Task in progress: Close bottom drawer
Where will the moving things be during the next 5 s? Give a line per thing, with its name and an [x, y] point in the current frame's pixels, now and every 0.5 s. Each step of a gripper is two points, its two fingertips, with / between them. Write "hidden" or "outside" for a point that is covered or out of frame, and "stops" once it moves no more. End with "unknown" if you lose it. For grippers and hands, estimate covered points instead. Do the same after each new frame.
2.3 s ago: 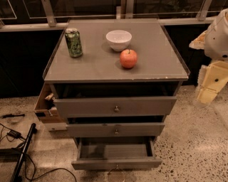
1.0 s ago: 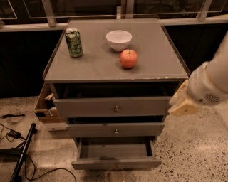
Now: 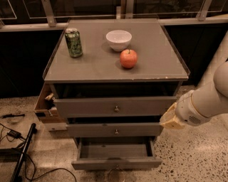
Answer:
robot gripper with yellow fingers: [160, 124]/[161, 120] [158, 143]/[158, 139] [154, 155]/[155, 152] [152, 158]/[152, 155] [151, 163]/[151, 160] [149, 171]/[150, 169] [146, 176]/[146, 173] [143, 177]/[143, 174] [141, 174]/[141, 171] [140, 172]/[140, 169] [139, 172]/[140, 169]

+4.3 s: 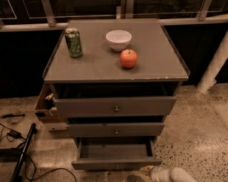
grey wooden drawer: [116, 153] [116, 153] [116, 153] [116, 153] [116, 152] [116, 151] [116, 149] [116, 146] [116, 144] [116, 143] [116, 142]
robot gripper with yellow fingers: [140, 172]/[140, 169] [139, 172]/[140, 169] [138, 170]/[140, 167] [137, 168]/[139, 166] [136, 167]/[138, 164] [135, 165]/[137, 162] [133, 162]/[135, 160] [134, 160]/[136, 157] [133, 157]/[134, 155] [132, 156]/[134, 154] [132, 154]/[134, 152]

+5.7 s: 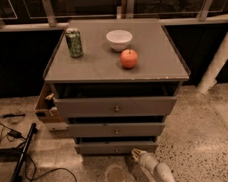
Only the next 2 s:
robot gripper with yellow fingers: [132, 152]/[134, 149] [131, 150]/[133, 148] [131, 149]/[133, 146] [131, 153]/[133, 151] [133, 161]/[134, 158]

